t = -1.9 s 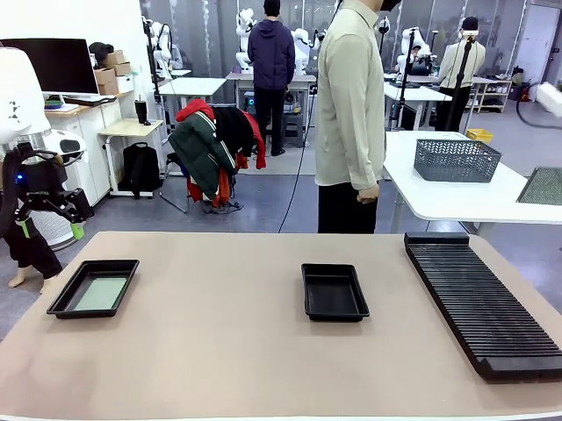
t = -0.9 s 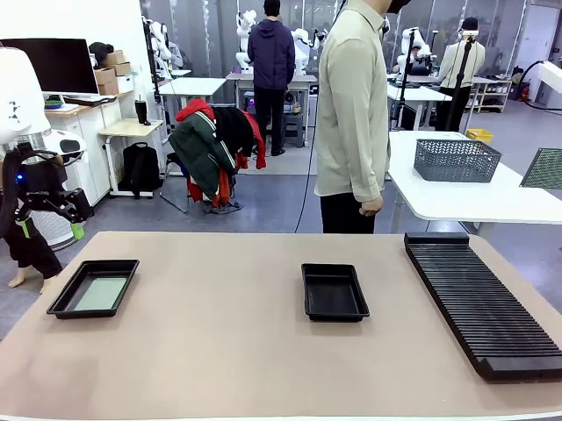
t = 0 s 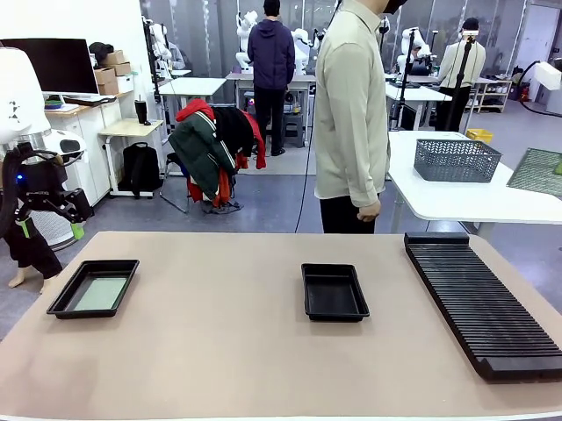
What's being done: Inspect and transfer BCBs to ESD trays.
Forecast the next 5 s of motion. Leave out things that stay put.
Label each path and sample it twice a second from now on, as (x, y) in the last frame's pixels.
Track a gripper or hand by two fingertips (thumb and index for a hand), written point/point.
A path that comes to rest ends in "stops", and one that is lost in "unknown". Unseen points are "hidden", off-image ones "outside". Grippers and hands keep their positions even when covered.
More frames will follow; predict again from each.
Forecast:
green circuit board: (544, 173) (509, 197) (460, 225) (401, 247) (362, 260) (342, 274) (334, 282) (331, 287) stops
human hand: (377, 216)/(371, 220) (374, 216)/(369, 220) (372, 216)/(367, 220) (371, 214)/(366, 218) (375, 216)/(370, 220) (377, 217)/(371, 222) (375, 218)/(369, 221) (374, 218)/(369, 221) (373, 219)/(367, 225) (371, 221)/(366, 229) (370, 223)/(364, 232)
robot's right gripper: (560, 171)/outside (520, 195)/(520, 196) (468, 226)/(467, 226) (405, 248)/(404, 247) (362, 261)/(361, 260) (344, 274)/(343, 274) (336, 283)/(336, 283) (332, 288)/(331, 287) (332, 288)/(332, 288) (332, 288)/(332, 288) (336, 292)/(332, 288)

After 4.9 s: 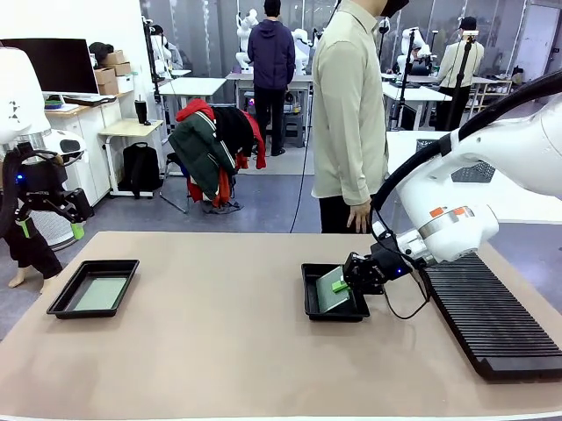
human hand: (370, 223)/(364, 232) (370, 222)/(363, 230) (370, 220)/(363, 227) (371, 218)/(364, 223) stops
robot's left gripper: (76, 238)/(34, 236) (76, 238)/(34, 236) (76, 238)/(34, 236) (76, 238)/(34, 236) (76, 238)/(34, 236) (76, 238)/(34, 236) (76, 238)/(34, 236) (76, 238)/(34, 236) (80, 237)/(38, 235) (143, 241)/(100, 239) (223, 253)/(180, 252)
robot's right gripper: (335, 291)/(332, 288) (338, 293)/(327, 284) (356, 285)/(328, 271) (385, 265)/(348, 257) (393, 261)/(354, 255) stops

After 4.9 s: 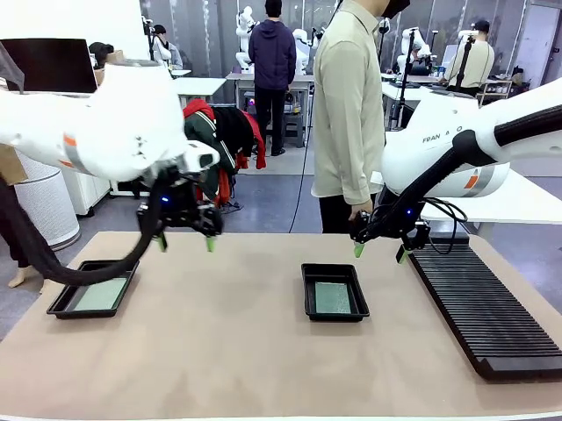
human hand: (371, 214)/(364, 220) (373, 215)/(366, 220) (375, 217)/(368, 222) (376, 219)/(370, 224) (375, 219)/(369, 223) (372, 217)/(366, 220) (376, 206)/(370, 211) (378, 200)/(371, 205) (377, 197)/(371, 201) stops
robot's left gripper: (210, 249)/(167, 248) (270, 266)/(227, 266) (307, 281)/(265, 278) (328, 286)/(288, 282) (327, 282)/(289, 278) (326, 281)/(290, 277) (321, 281)/(286, 278) (320, 283)/(285, 280) (320, 284)/(285, 280) (320, 283)/(288, 281) (318, 287)/(292, 285)
robot's right gripper: (396, 260)/(358, 254) (399, 260)/(360, 253) (424, 267)/(389, 253) (438, 277)/(406, 259) stops

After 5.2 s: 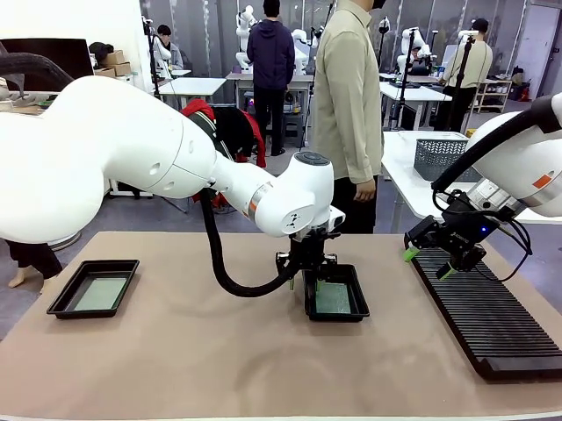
green circuit board: (333, 298) (333, 298) (332, 298) (331, 299) (330, 299) (330, 299) (329, 294) (323, 288) (304, 284) (267, 279) (231, 281)
black plastic tray: (334, 292) (334, 292) (333, 292) (332, 293) (331, 294) (331, 294) (329, 290) (321, 282) (299, 278) (261, 273) (224, 275)
human hand: (373, 196)/(367, 201) (373, 196)/(367, 201) (378, 190)/(371, 206) (379, 188)/(372, 209) (379, 190)/(369, 210) (376, 192)/(365, 207) (372, 196)/(365, 203) (372, 198)/(365, 204) (371, 202)/(364, 207) (375, 209)/(368, 213) (376, 217)/(369, 221)
robot's left gripper: (317, 287)/(294, 286) (313, 287)/(298, 286) (308, 288)/(300, 287) (305, 288)/(304, 288) (305, 288)/(303, 288) (305, 288)/(304, 288) (305, 282)/(304, 282) (298, 275)/(297, 275) (280, 269)/(279, 269) (241, 268)/(240, 268) (200, 268)/(199, 268)

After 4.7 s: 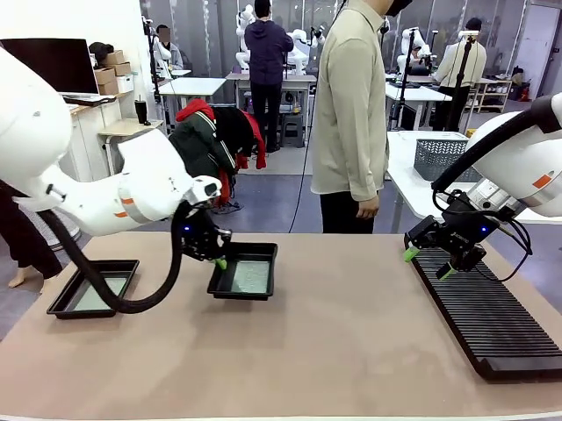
green circuit board: (251, 277) (218, 283) (202, 287) (191, 291) (179, 295) (177, 296) stops
black plastic tray: (244, 271) (211, 277) (195, 281) (184, 285) (172, 289) (169, 290) stops
robot's left gripper: (223, 266)/(222, 266) (189, 271)/(188, 271) (168, 283)/(167, 283) (155, 282)/(154, 282) (149, 284)/(148, 285) (149, 286)/(148, 286) (149, 286)/(148, 286) (156, 284)/(144, 287) (160, 277)/(132, 283) (152, 260)/(113, 262) (139, 256)/(97, 256)

